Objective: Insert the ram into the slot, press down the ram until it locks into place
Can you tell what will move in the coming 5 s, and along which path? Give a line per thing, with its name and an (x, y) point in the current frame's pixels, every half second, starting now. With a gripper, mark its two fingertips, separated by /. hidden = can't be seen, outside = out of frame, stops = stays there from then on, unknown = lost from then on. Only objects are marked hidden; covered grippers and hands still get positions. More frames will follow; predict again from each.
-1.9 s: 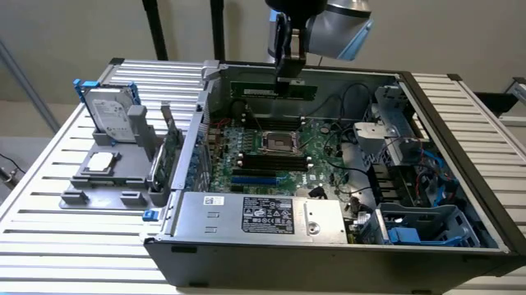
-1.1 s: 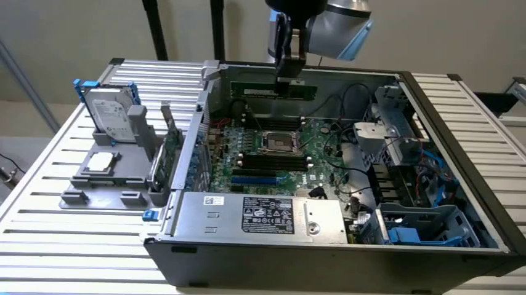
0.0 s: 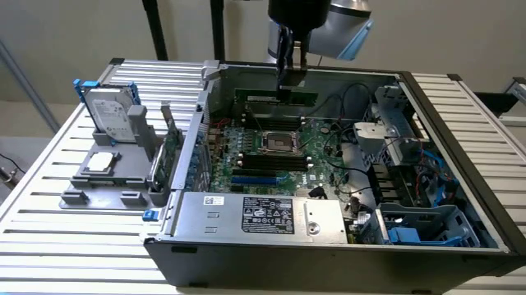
green RAM stick: (276, 98) (278, 100) (279, 104) (280, 107) (280, 111) (280, 116) (280, 120) (279, 124) (279, 127) (279, 131) (279, 134)
gripper: (283, 92)/(283, 93) (284, 95)/(285, 97) (286, 99)/(286, 100) (286, 102)/(286, 104) (286, 107)/(286, 108) (286, 111)/(286, 112) (285, 115)/(285, 116) (285, 119)/(285, 120) (284, 123)/(284, 124) (283, 126)/(283, 127) (282, 129)/(283, 130)

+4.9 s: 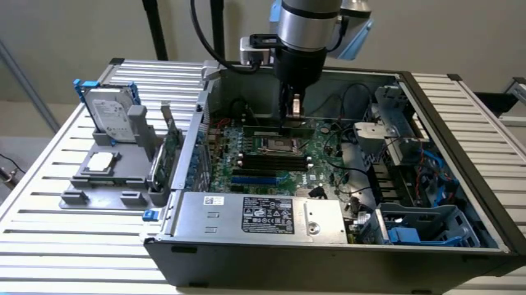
green RAM stick: (279, 134) (278, 136) (278, 137) (278, 139) (278, 142) (278, 145) (278, 148) (278, 150) (277, 152) stops
gripper: (283, 129)/(283, 130) (282, 131)/(282, 132) (282, 133)/(282, 134) (281, 135)/(281, 136) (282, 138)/(282, 139) (282, 141)/(282, 142) (281, 143)/(281, 144) (281, 145)/(281, 146) (280, 147)/(280, 148) stops

